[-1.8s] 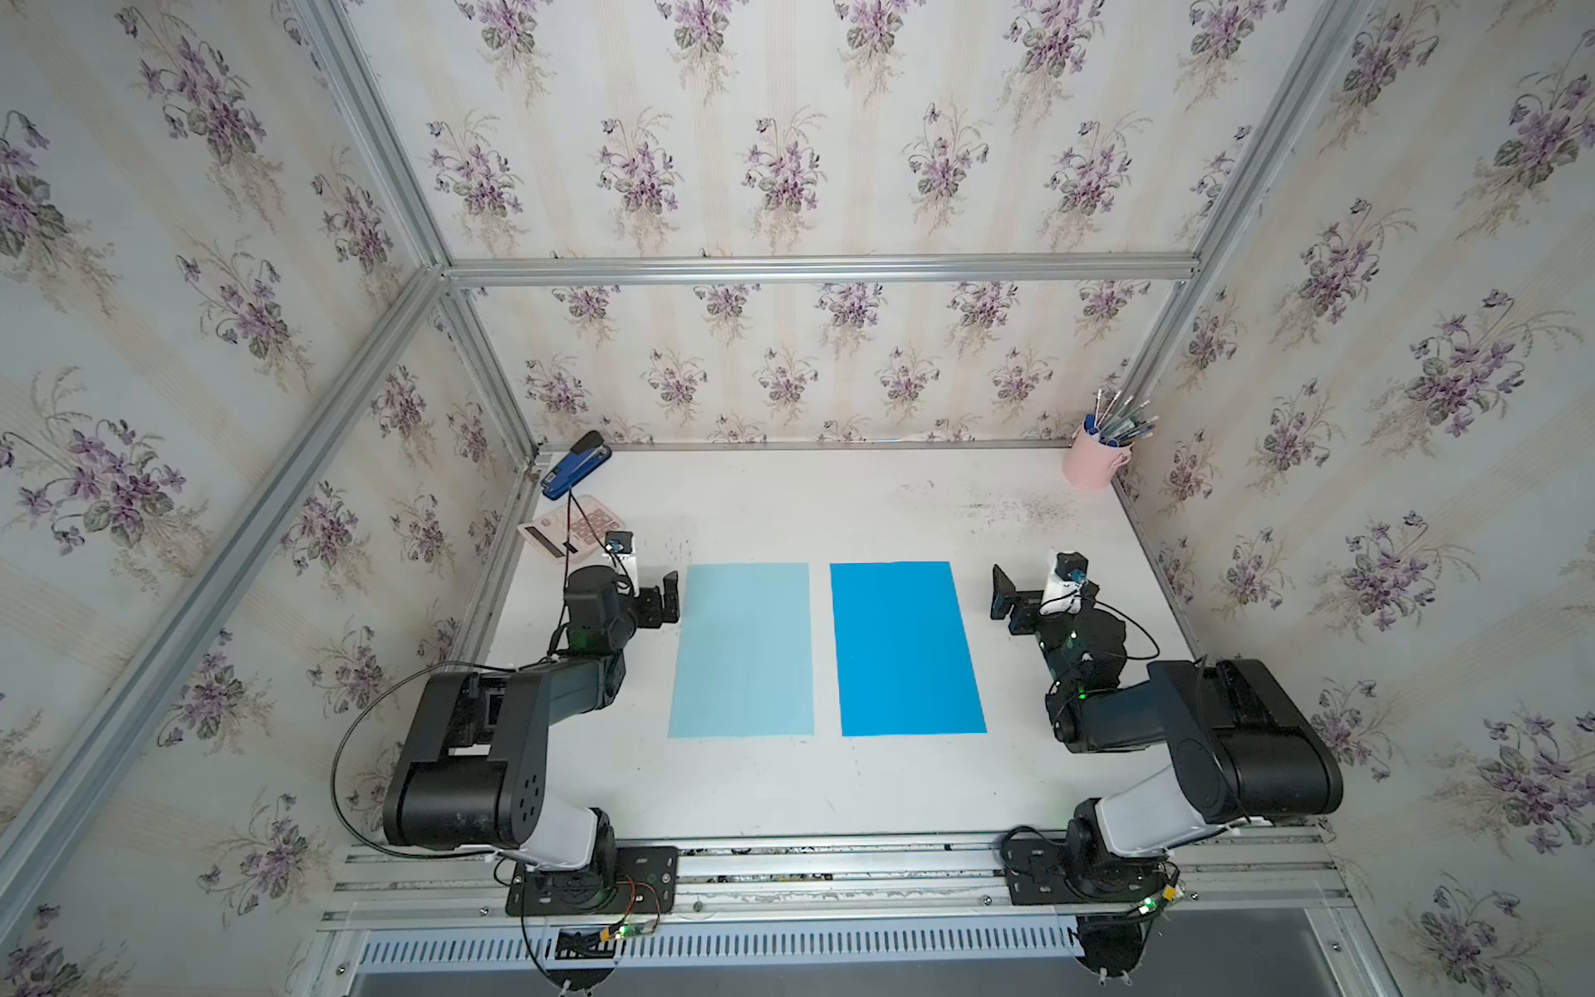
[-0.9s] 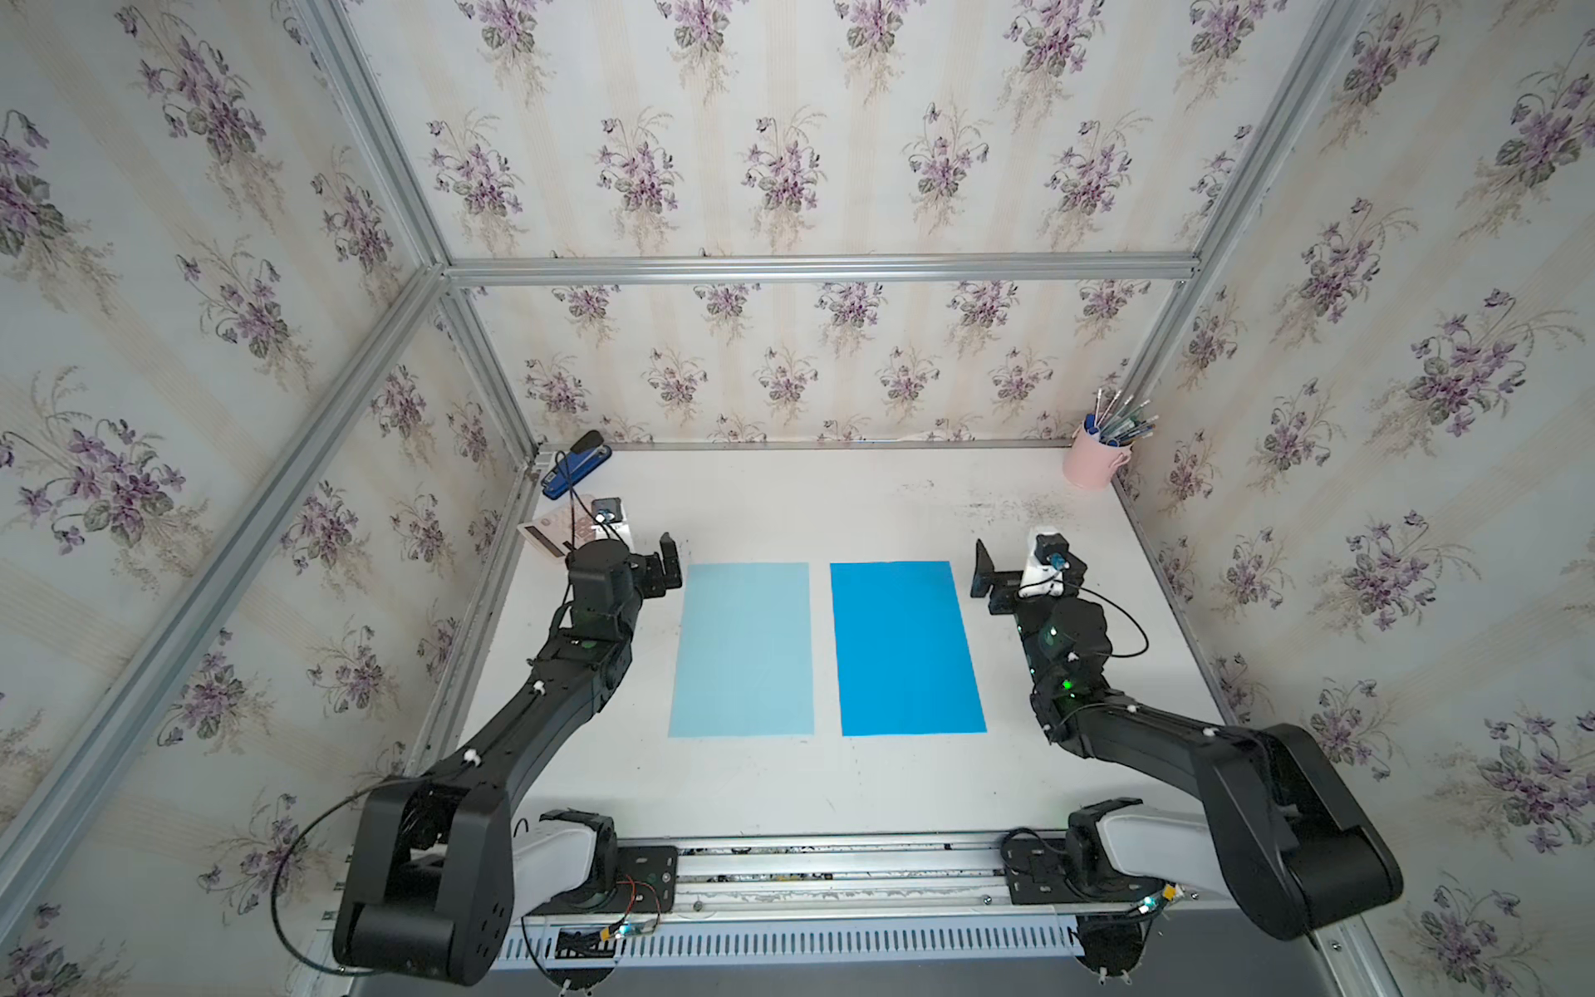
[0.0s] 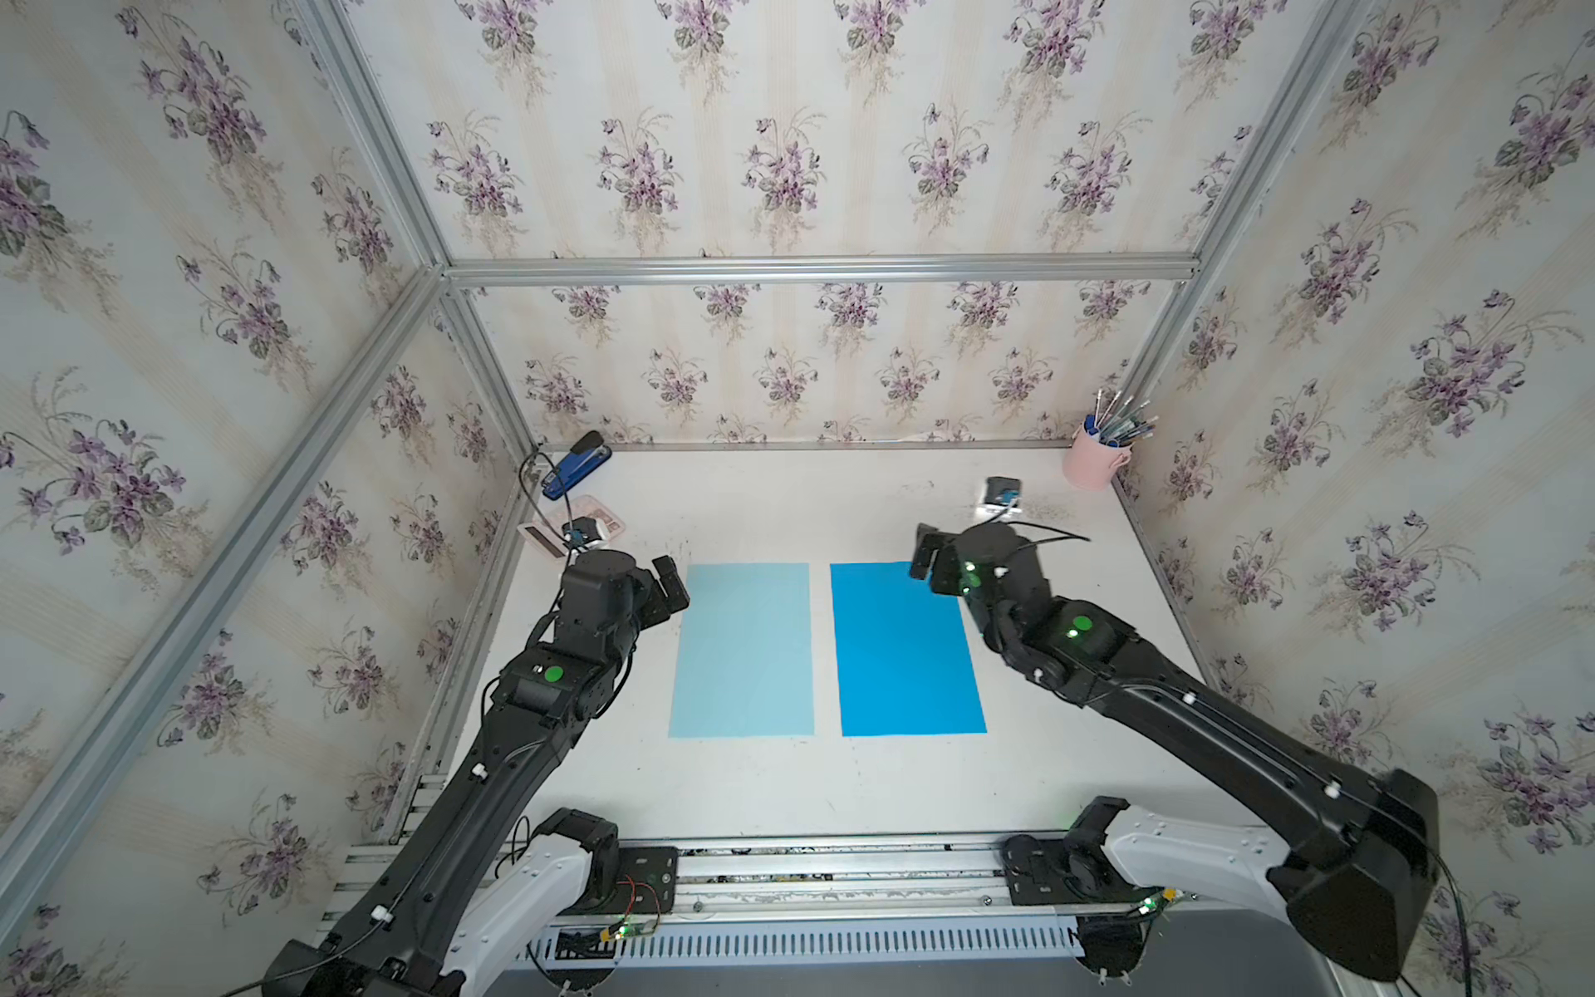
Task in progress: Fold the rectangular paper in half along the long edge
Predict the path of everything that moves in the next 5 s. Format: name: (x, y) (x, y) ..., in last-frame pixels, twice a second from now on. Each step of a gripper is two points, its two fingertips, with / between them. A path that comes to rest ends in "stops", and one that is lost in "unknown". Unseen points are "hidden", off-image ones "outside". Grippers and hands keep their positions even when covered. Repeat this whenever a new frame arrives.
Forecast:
robot's left gripper: (608, 588)/(672, 564) (641, 596)/(703, 582) (665, 614)/(665, 614) (665, 652)/(665, 651) (671, 651)/(671, 651) (671, 646)/(671, 646) (675, 641)/(675, 641) (680, 641)/(680, 641) stops
robot's right gripper: (919, 528)/(987, 536) (851, 570)/(916, 565) (807, 594)/(857, 590) (784, 617)/(831, 615) (792, 646)/(838, 647) (779, 645)/(824, 647) (774, 641)/(818, 643) (769, 639)/(811, 642) (768, 638)/(807, 642) stops

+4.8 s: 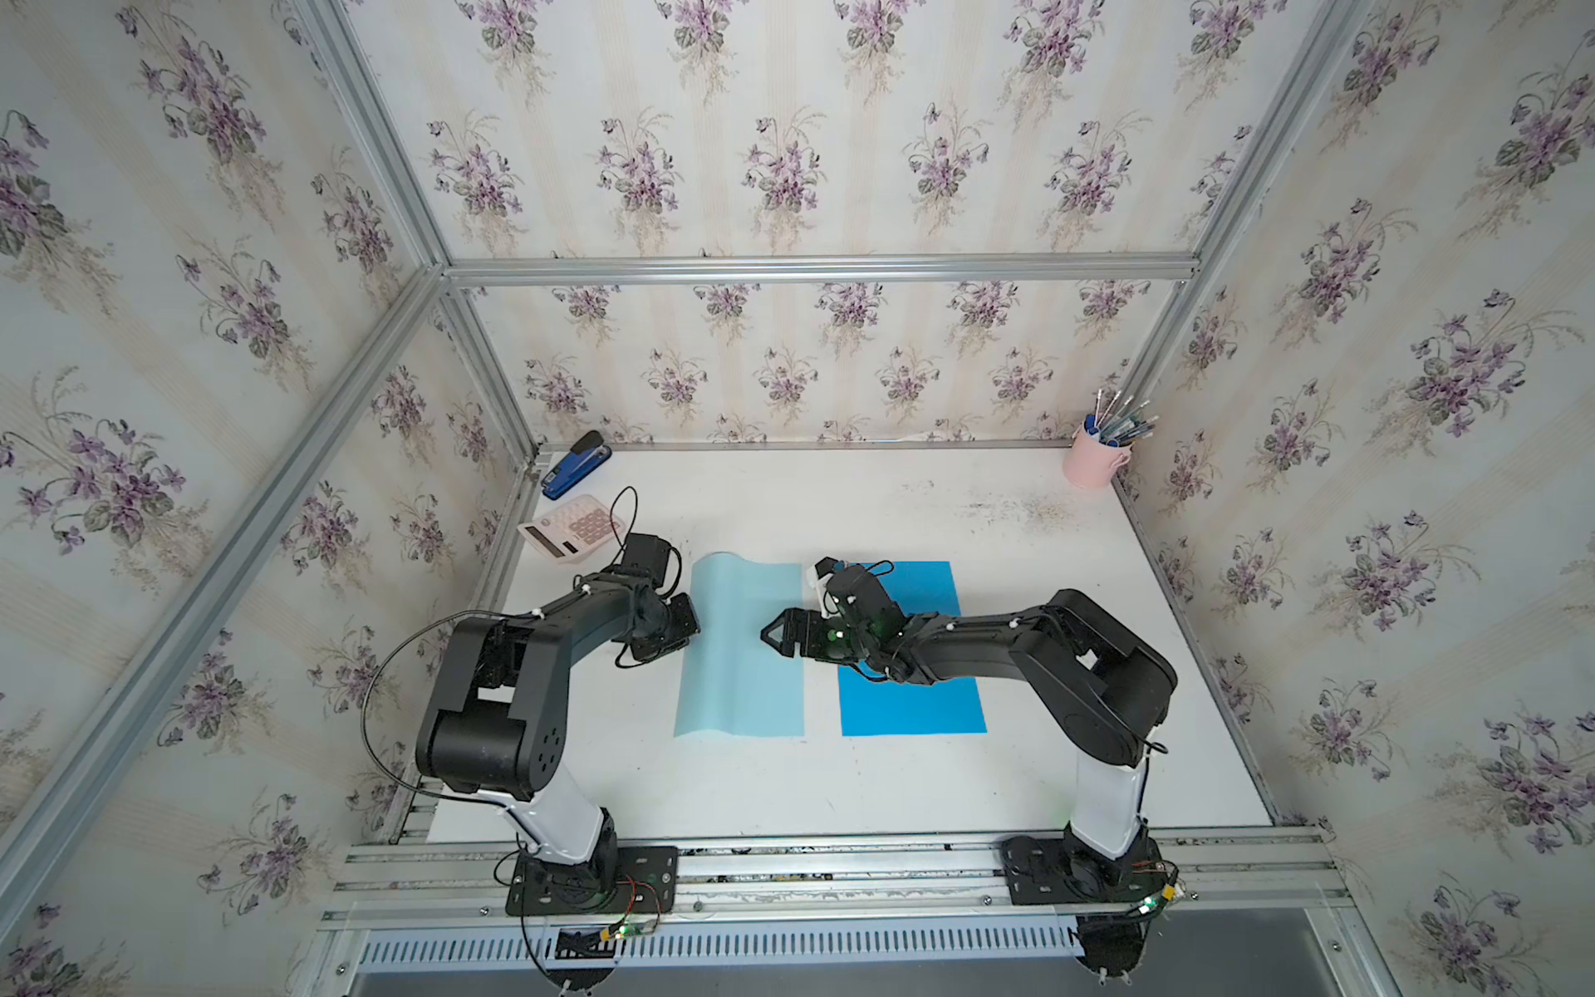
robot's right gripper: (763, 637)/(801, 643) (759, 633)/(794, 641) (754, 631)/(789, 639) (740, 623)/(776, 631) (725, 628)/(764, 631) (720, 636)/(760, 634) (715, 644)/(754, 639) (709, 651)/(748, 643) (710, 659)/(743, 653) stops

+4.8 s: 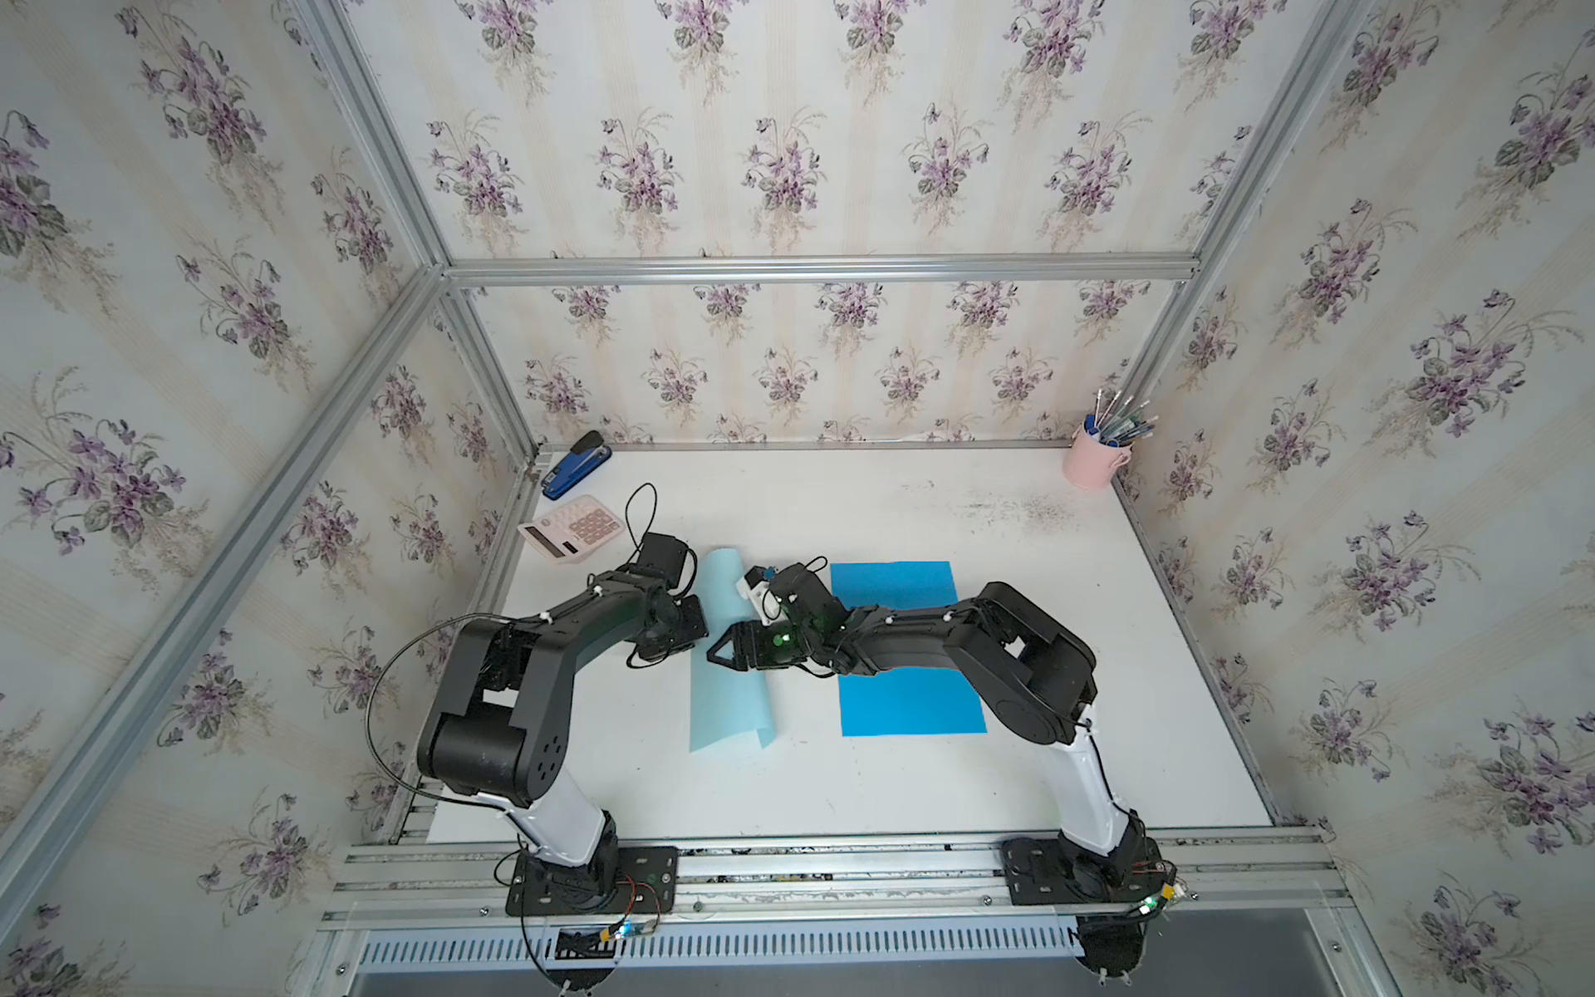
light blue paper sheet: (728, 646) (725, 641) (723, 641) (721, 641) (722, 644) (724, 639) (730, 626) (754, 551) (771, 518) (780, 498) (777, 500)
robot's left gripper: (690, 641)/(690, 641) (689, 641)/(690, 641) (689, 641)/(690, 641) (689, 641)/(689, 641) (689, 640)/(689, 640) (685, 639)/(686, 639) (662, 581)/(668, 579) (654, 555)/(666, 548) (718, 527)/(723, 522) (759, 533)/(764, 529) (761, 537)/(767, 534)
robot's right gripper: (712, 661)/(738, 661) (705, 651)/(732, 655) (708, 645)/(735, 653) (710, 643)/(731, 651) (716, 647)/(731, 653) (715, 652)/(728, 658) (718, 622)/(726, 629) (747, 547)/(747, 553) (776, 511)/(772, 519) (779, 490)/(775, 499) (779, 494)/(778, 503)

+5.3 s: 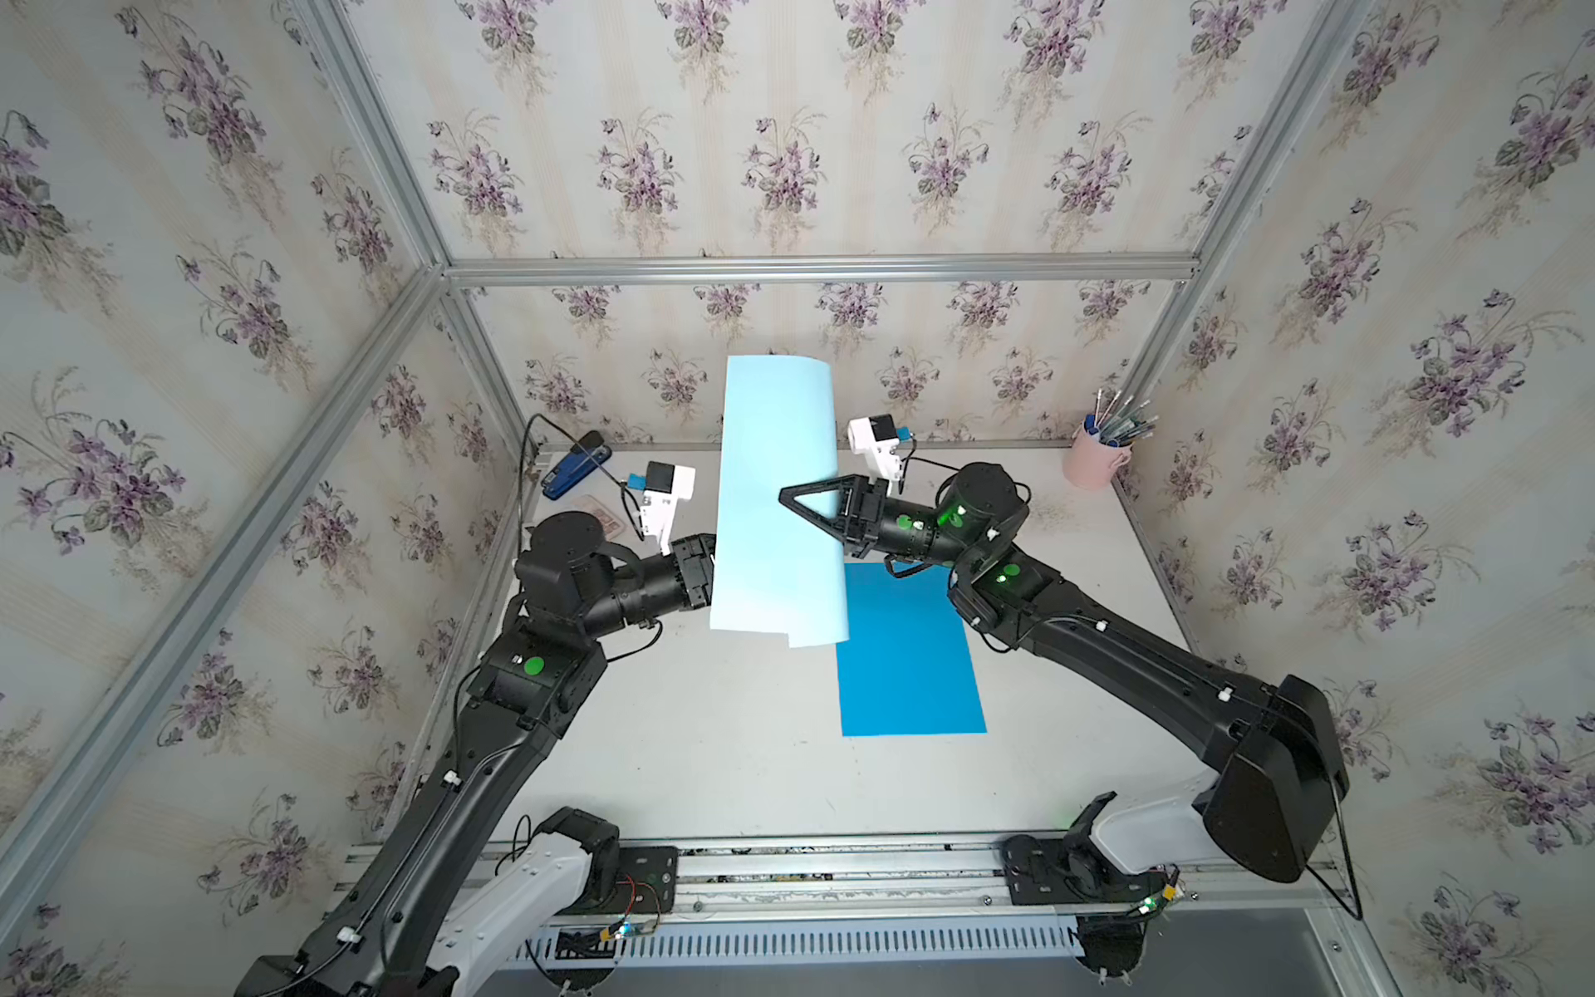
light blue paper sheet: (780, 503) (780, 503) (785, 498) (780, 504) (782, 511) (785, 519) (788, 527) (791, 534) (796, 535) (804, 532) (813, 529)

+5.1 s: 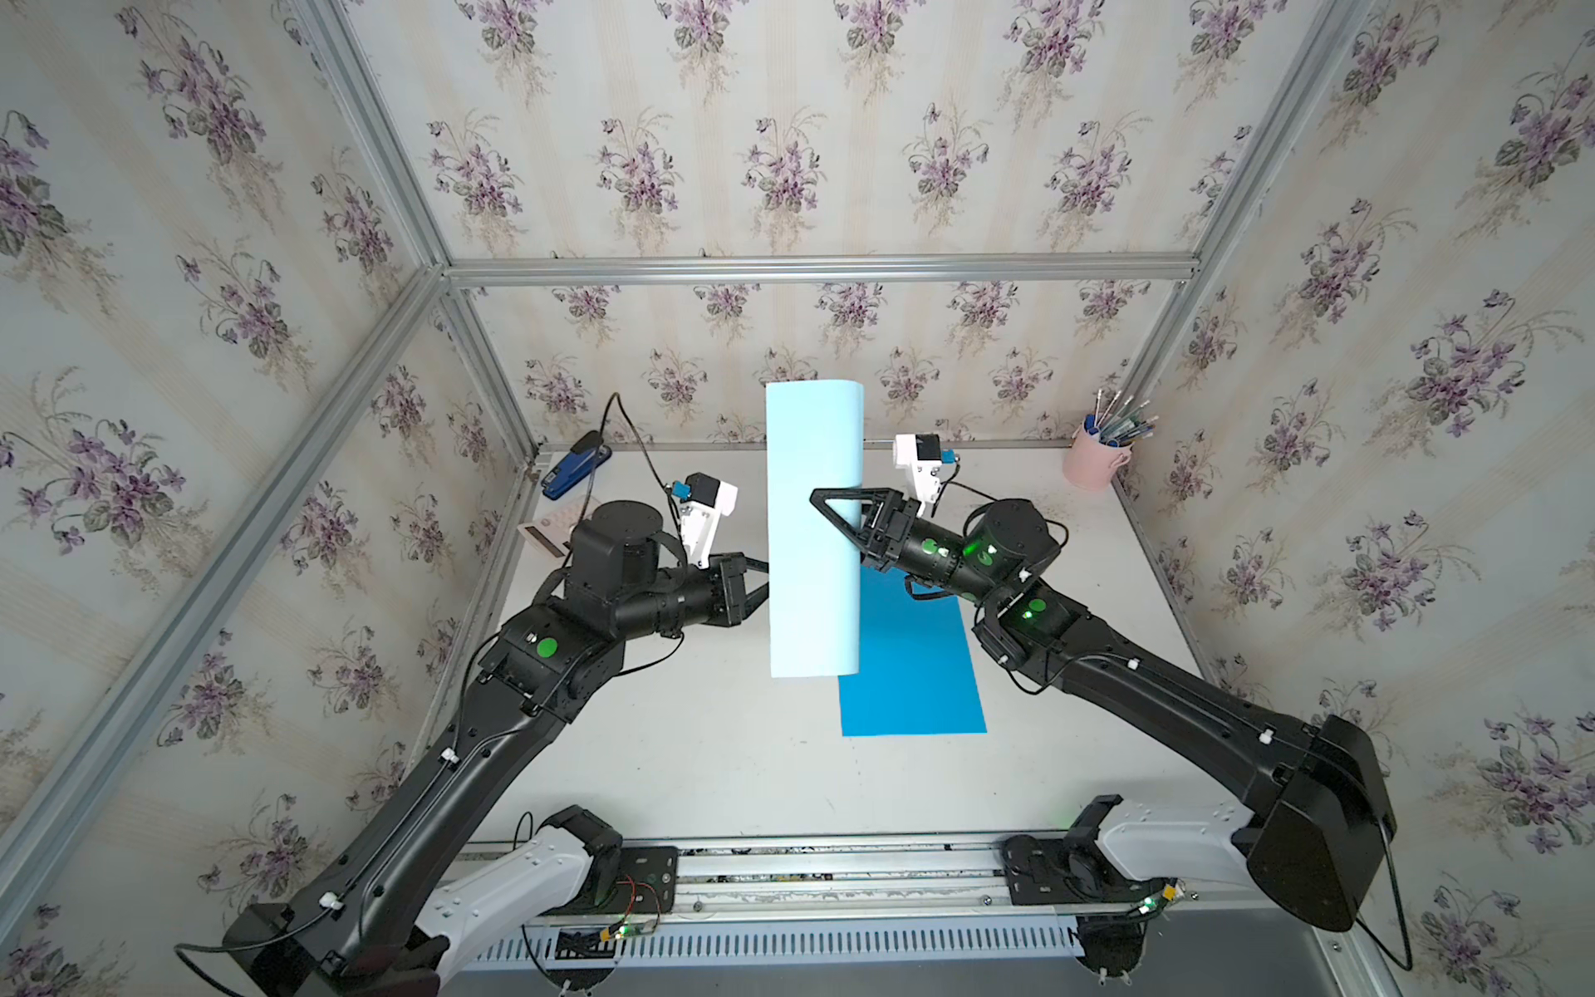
light blue paper sheet: (815, 528) (819, 532) (824, 533) (839, 525) stops
robot's left gripper: (786, 574)/(787, 574) (787, 575)/(788, 575) (785, 575)/(789, 575) (767, 561)/(781, 561) (776, 536)/(790, 540) (791, 546)/(807, 549) (813, 559)/(813, 559) stops
robot's right gripper: (814, 495)/(814, 506) (821, 497)/(820, 506) (825, 499)/(823, 506) (839, 492)/(835, 498) (840, 504)/(834, 509) stops

